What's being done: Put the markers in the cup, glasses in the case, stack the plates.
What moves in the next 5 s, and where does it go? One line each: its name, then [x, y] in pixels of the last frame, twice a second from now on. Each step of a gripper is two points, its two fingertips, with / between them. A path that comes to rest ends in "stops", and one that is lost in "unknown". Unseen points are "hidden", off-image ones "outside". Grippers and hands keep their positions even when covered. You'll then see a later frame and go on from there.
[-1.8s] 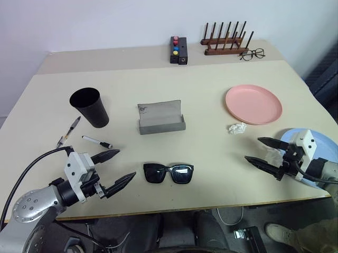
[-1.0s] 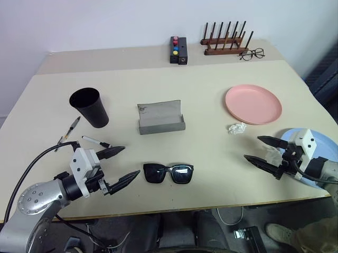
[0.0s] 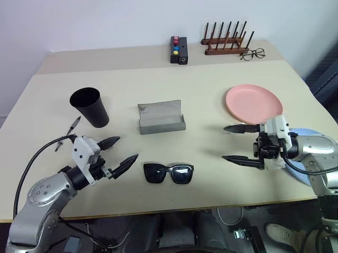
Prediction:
white marker with black cap: [97, 142] [96, 143] [95, 143] [95, 143] [92, 150] [91, 154] [91, 154] [90, 154] [92, 154] [91, 157] [91, 157]
left gripper: [120, 138]/[138, 154] [97, 137]/[114, 154] [87, 134]/[102, 152] [88, 128]/[98, 149] [95, 147]/[97, 170] [99, 150]/[101, 173] [84, 135]/[84, 159] [87, 143]/[83, 166] [88, 152]/[88, 157] [106, 144]/[106, 149] [94, 149]/[93, 154]
right gripper: [223, 129]/[221, 157] [216, 130]/[217, 159] [212, 133]/[213, 161] [209, 135]/[210, 164] [209, 134]/[210, 162] [208, 131]/[208, 159] [206, 129]/[206, 158] [211, 131]/[210, 159] [210, 130]/[210, 158] [208, 126]/[207, 154] [207, 126]/[207, 154]

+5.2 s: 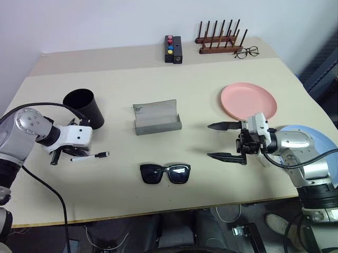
white marker with black cap: [91, 157] [90, 160] [89, 161] [89, 161] [90, 160] [90, 161] [91, 163] [109, 151] [126, 110] [124, 64] [78, 47]
left gripper: [89, 151]/[88, 155] [89, 154]/[88, 159] [97, 145]/[91, 166] [94, 148]/[89, 170] [92, 151]/[86, 174] [90, 154]/[85, 175] [89, 162]/[88, 167] [106, 150]/[106, 155] [122, 112]/[125, 116] [122, 69]/[127, 73] [80, 54]/[85, 55]
right gripper: [207, 126]/[206, 154] [207, 128]/[206, 156] [206, 125]/[206, 153] [206, 127]/[206, 155] [205, 129]/[206, 157] [204, 130]/[206, 159] [205, 130]/[206, 158] [205, 127]/[206, 155] [204, 124]/[204, 152] [197, 118]/[197, 145] [192, 112]/[191, 138]

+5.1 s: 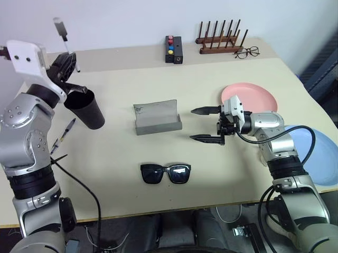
white marker with black cap: [67, 45] [58, 55] [63, 72] [64, 76] [64, 78] [64, 80] hidden hidden hidden hidden hidden
left gripper: [69, 53]/[75, 53] [60, 63]/[65, 63] [64, 78]/[70, 78] [65, 83]/[71, 83] [65, 85]/[71, 85] [62, 87]/[73, 87] [42, 92]/[74, 90] [5, 101]/[39, 95] [21, 125]/[54, 127] [39, 128]/[65, 137] [56, 123]/[73, 140]
right gripper: [191, 111]/[190, 137] [191, 112]/[191, 138] [191, 109]/[190, 134] [190, 103]/[187, 129] [188, 99]/[185, 124] [187, 95]/[183, 121] [187, 95]/[183, 121] [187, 98]/[184, 124] [185, 111]/[186, 138] [185, 116]/[187, 142] [186, 116]/[187, 142]

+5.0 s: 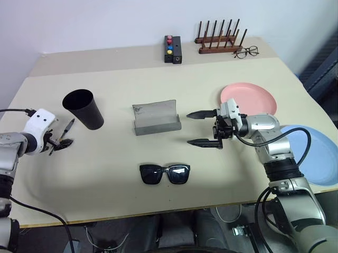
clear pen with gray grip: [62, 137] [69, 139] [53, 144] [19, 118] [24, 77] [45, 63] [47, 65] [54, 70] [63, 82] [75, 96] [82, 104]
left gripper: [56, 123]/[73, 140] [67, 138]/[70, 142] [52, 148]/[55, 150] [21, 123]/[25, 122] [24, 81]/[29, 80] [46, 68]/[50, 67] [48, 70]/[53, 69] [54, 75]/[59, 74] [52, 76]/[65, 76] [50, 78]/[71, 79] [62, 82]/[87, 86]
right gripper: [186, 116]/[187, 142] [184, 112]/[184, 139] [185, 113]/[185, 139] [185, 111]/[185, 137] [185, 107]/[184, 133] [183, 92]/[180, 119] [179, 85]/[176, 114] [181, 85]/[178, 113] [181, 84]/[178, 112] stops

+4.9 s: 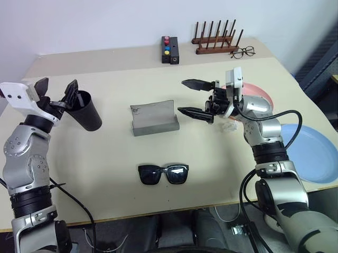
left gripper: [48, 77]/[76, 79] [120, 98]/[133, 114] [145, 109]/[151, 127] [144, 113]/[146, 132] [143, 117]/[144, 136] [144, 118]/[143, 139] [143, 123]/[142, 139] [142, 132]/[141, 135] [145, 125]/[143, 142] [148, 118]/[146, 135] [149, 118]/[147, 135]
right gripper: [181, 82]/[177, 109] [193, 91]/[187, 115] [202, 93]/[191, 116] [204, 92]/[192, 115] [203, 92]/[191, 115] [201, 92]/[190, 115] [201, 92]/[190, 115] [201, 92]/[190, 114] [200, 91]/[189, 114] stops

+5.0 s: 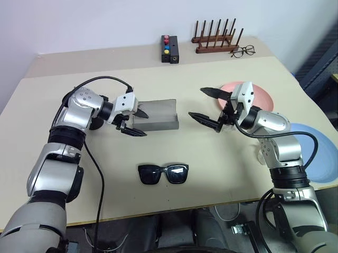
gray glasses case: [155, 115] [155, 115] [155, 115] [159, 120] [163, 126] [165, 132] [166, 133] [166, 136] [165, 134] [166, 132] [170, 137]
left gripper: [149, 118]/[147, 135] [148, 115]/[148, 132] [147, 120]/[146, 135] [150, 127]/[149, 137] [153, 134]/[152, 139] [155, 140]/[155, 143] [158, 144]/[158, 147] [157, 148]/[158, 152] [157, 147]/[157, 150] [157, 144]/[158, 148] [162, 146]/[162, 157]
right gripper: [200, 89]/[188, 113] [201, 91]/[190, 114] [201, 91]/[190, 114] [202, 92]/[191, 115] [204, 93]/[193, 116] [212, 96]/[201, 120] [221, 115]/[213, 138] [235, 130]/[230, 155] [240, 132]/[235, 157] stops

